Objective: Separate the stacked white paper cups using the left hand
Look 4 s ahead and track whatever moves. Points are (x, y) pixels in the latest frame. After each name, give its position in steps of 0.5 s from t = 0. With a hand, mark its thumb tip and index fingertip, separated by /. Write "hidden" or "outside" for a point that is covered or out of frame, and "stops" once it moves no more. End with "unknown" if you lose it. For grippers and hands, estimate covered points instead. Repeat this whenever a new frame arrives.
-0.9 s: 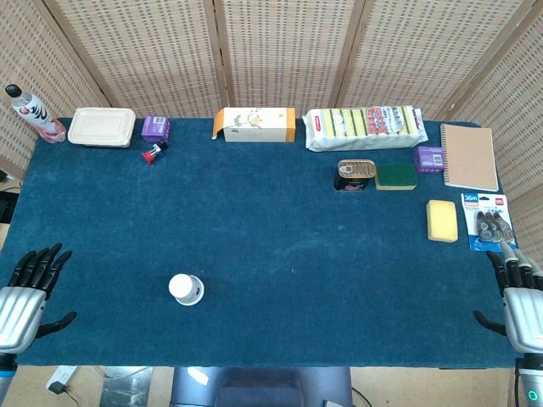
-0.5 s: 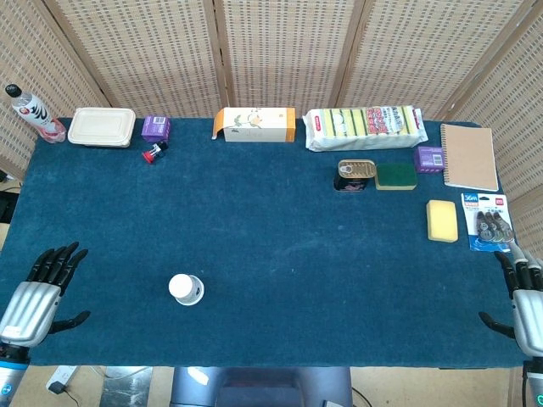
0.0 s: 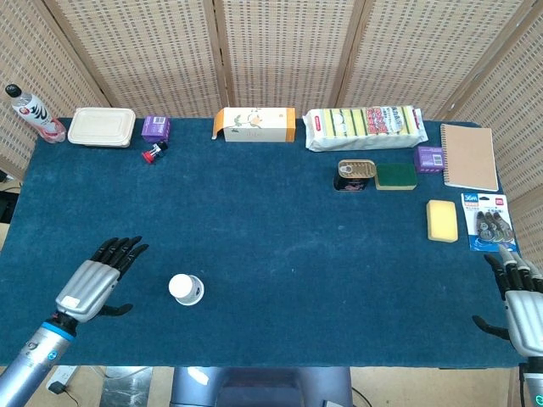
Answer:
white paper cup: (186, 289) (186, 289) (186, 289) (186, 289) (182, 287) (147, 276) (141, 280) (174, 280) (177, 282)
white paper cup: (187, 290) (187, 290) (187, 290) (187, 290) (187, 290) (187, 290) (187, 290) (201, 293) (209, 298)
left robot hand: (132, 306)/(148, 246) (163, 299)/(184, 251) (176, 301)/(193, 265) (178, 299)/(191, 269) (173, 298)/(185, 267) (134, 293)/(145, 263) (131, 293)/(139, 264) (165, 292)/(176, 264) (168, 293)/(179, 265)
right robot hand: (473, 317)/(485, 255) (470, 318)/(481, 258) (470, 319)/(480, 259) (471, 319)/(480, 259) (471, 319)/(482, 259) (469, 320)/(478, 259) stops

